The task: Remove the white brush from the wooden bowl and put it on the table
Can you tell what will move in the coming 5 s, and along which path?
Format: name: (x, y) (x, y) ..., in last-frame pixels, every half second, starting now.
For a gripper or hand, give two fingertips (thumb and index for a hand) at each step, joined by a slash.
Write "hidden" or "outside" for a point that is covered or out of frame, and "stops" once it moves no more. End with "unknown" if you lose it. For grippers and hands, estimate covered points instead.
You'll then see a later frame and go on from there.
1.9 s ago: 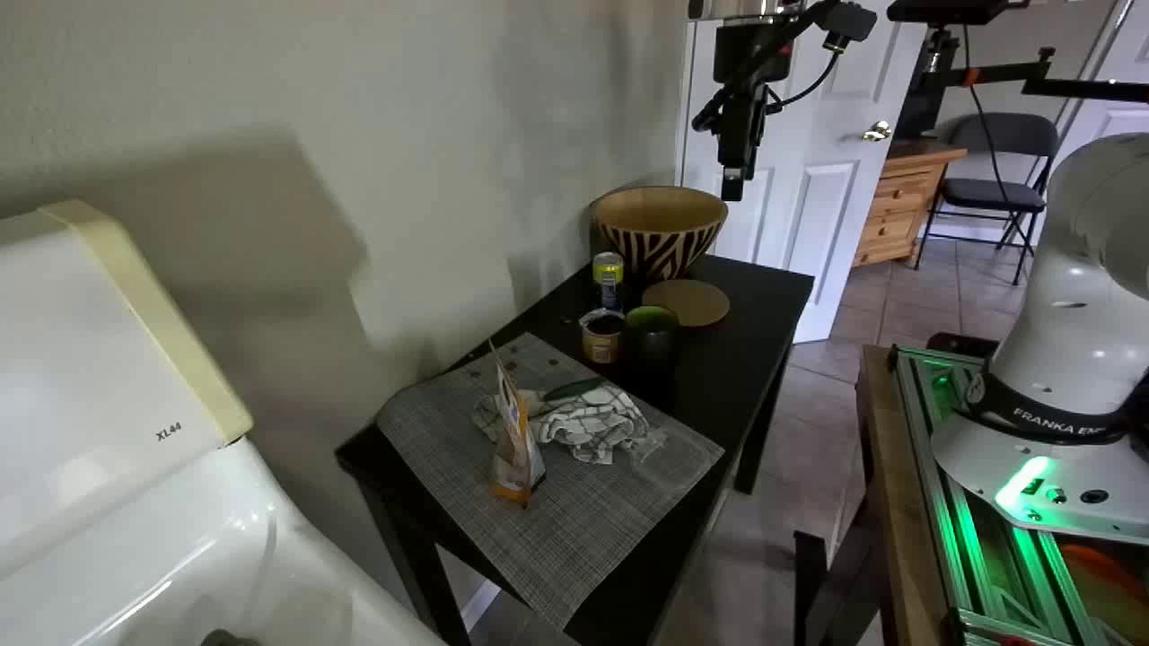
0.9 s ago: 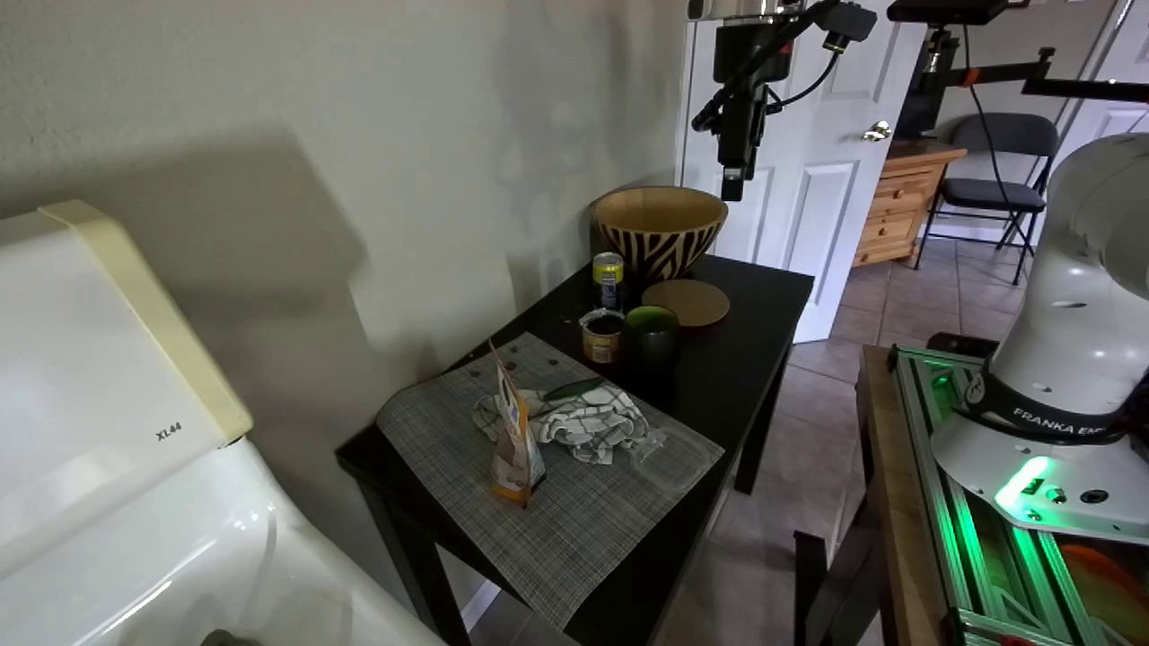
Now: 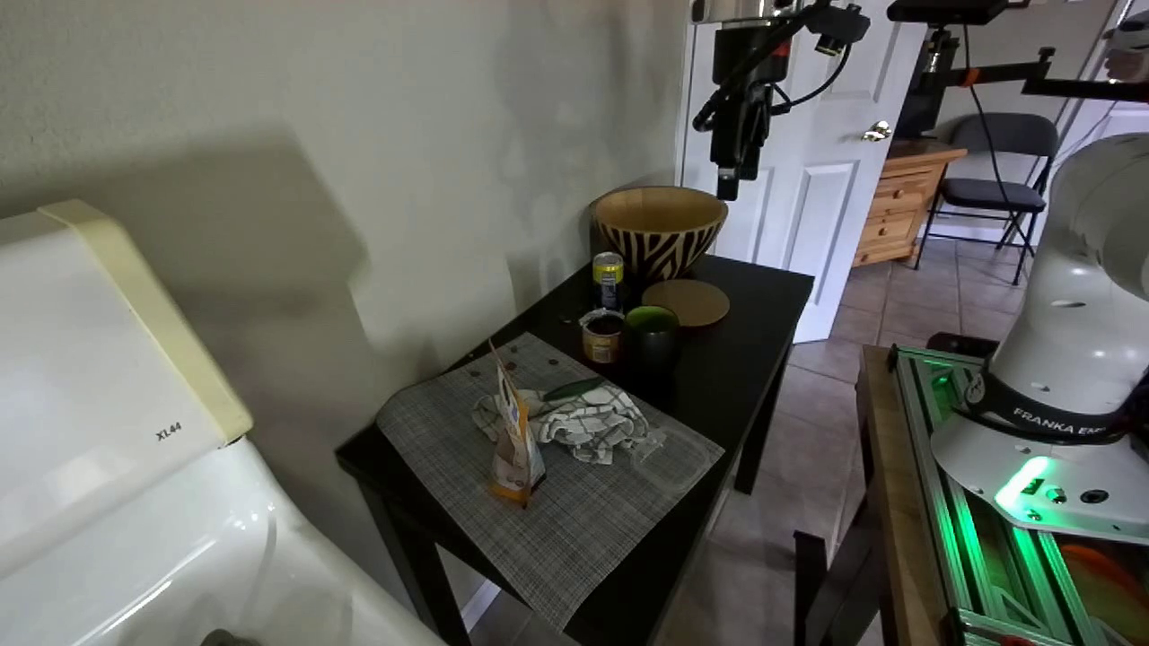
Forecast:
human hand: (1108, 63)/(1108, 43) (1066, 80)/(1061, 92) (1062, 85)/(1056, 103) (1036, 86)/(1028, 102) (955, 69)/(946, 83) (959, 59)/(950, 70) (953, 77)/(943, 88) (932, 97)/(921, 106) outside outside outside
gripper: (746, 180)/(729, 199) (731, 198)/(690, 214) (728, 230)/(677, 246) (725, 231)/(675, 248) (698, 209)/(651, 221) (677, 186)/(633, 194) (699, 189)/(657, 194) (685, 208)/(646, 218) (671, 211)/(634, 223) (678, 202)/(648, 215) (676, 200)/(648, 213)

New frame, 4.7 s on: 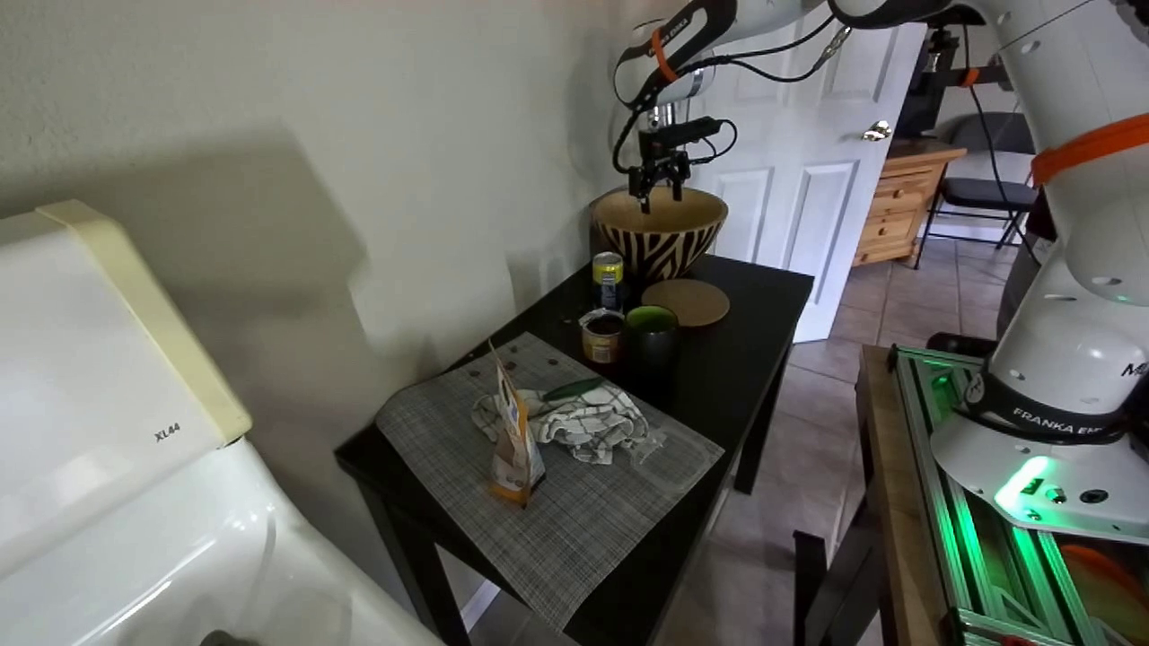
gripper: (678, 201)/(649, 213) (671, 202)/(646, 215) (674, 214)/(658, 230) (677, 230)/(663, 244) (674, 243)/(663, 255) (659, 247)/(650, 260) (655, 252)/(651, 259) (654, 247)/(654, 247) (660, 227)/(659, 229) (671, 229)/(657, 242) (682, 235)/(658, 253)

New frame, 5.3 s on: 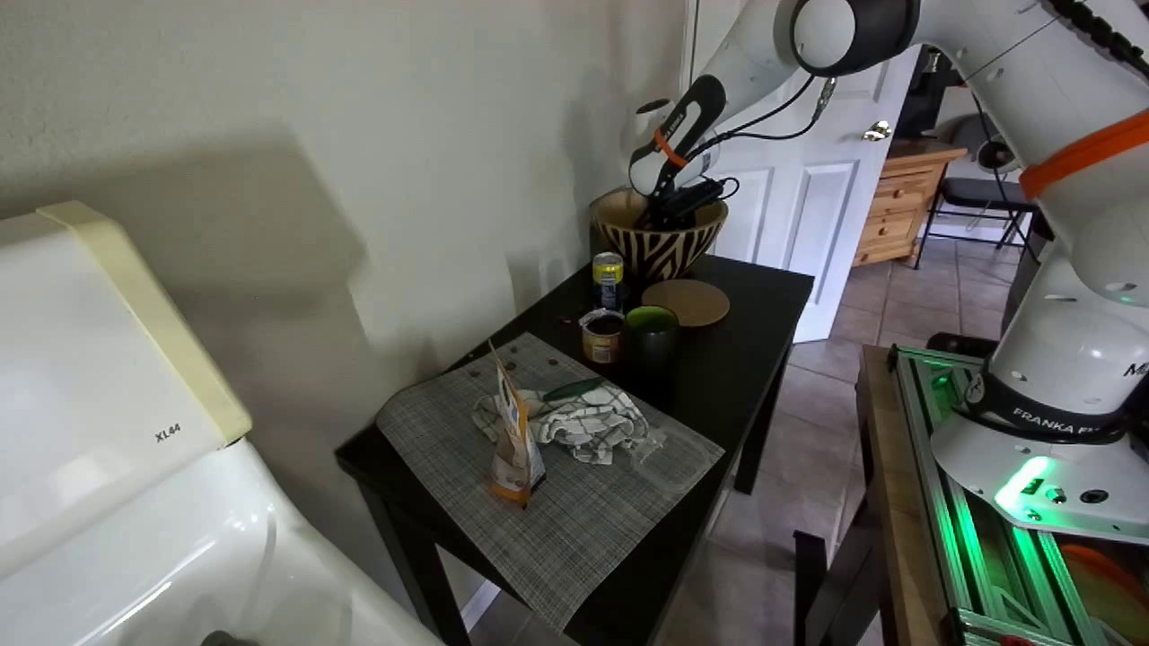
white brush with green bristles: hidden hidden hidden (676, 197) (700, 179) (724, 161) (737, 192) (749, 227) (758, 264) (760, 304) (759, 328)
gripper: (685, 244)/(660, 261) (675, 257)/(665, 264) (672, 234)/(663, 240) (673, 189)/(664, 194) (680, 155)/(675, 157) (733, 166)/(736, 165) (751, 178)/(755, 177) (757, 215)/(760, 217) (773, 272)/(777, 278) (770, 306)/(773, 314) (772, 335)/(774, 343)

